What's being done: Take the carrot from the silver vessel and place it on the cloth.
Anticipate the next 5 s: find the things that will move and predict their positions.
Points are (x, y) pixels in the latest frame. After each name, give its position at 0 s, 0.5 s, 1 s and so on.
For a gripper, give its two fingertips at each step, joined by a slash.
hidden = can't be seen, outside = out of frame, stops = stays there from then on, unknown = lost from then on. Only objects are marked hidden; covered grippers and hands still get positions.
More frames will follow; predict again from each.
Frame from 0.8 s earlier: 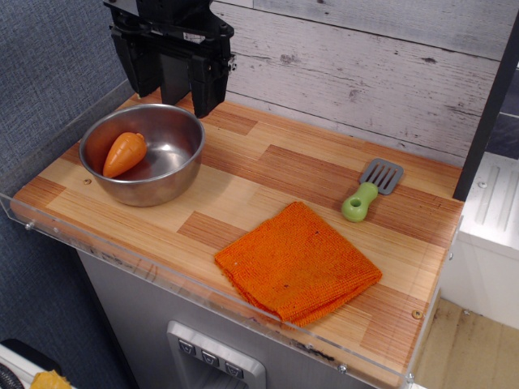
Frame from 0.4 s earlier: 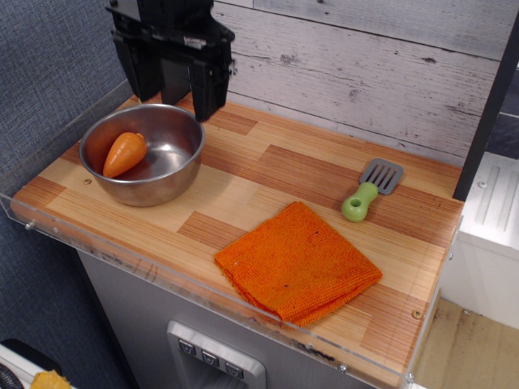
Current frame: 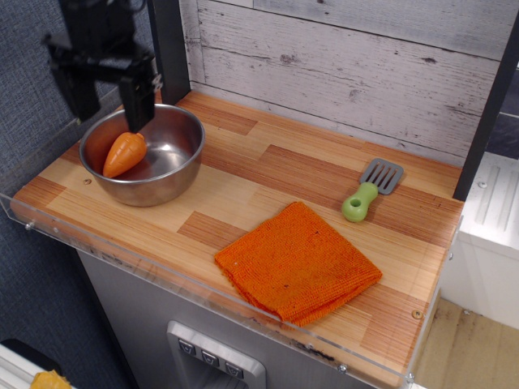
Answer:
orange toy carrot: (126, 154) (127, 154) (132, 155) (138, 155) (141, 156) (140, 157) (139, 157) (127, 125) (201, 200) (255, 237) (272, 244)
silver metal bowl: (143, 154) (144, 154) (150, 155) (156, 156) (158, 155) (153, 153) (148, 151) stops
black robot gripper: (85, 118)/(138, 128) (72, 145)/(122, 155) (88, 139)/(138, 150) (103, 132)/(153, 145) (115, 133)/(163, 147) (121, 146)/(164, 158) (127, 160)/(165, 170) (111, 126)/(156, 136) (186, 199)/(232, 216) (240, 236)/(286, 257) (252, 225)/(302, 250)

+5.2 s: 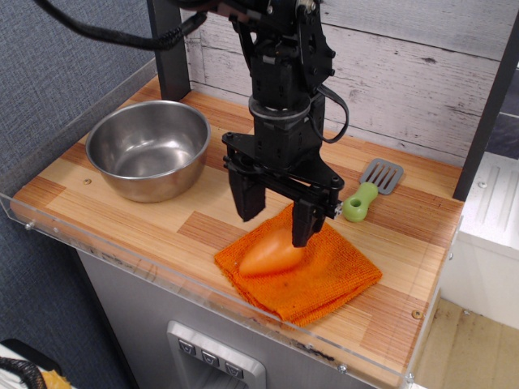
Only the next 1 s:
black robot gripper: (248, 218)/(302, 244) (199, 171)/(259, 190) (159, 126)/(222, 136)

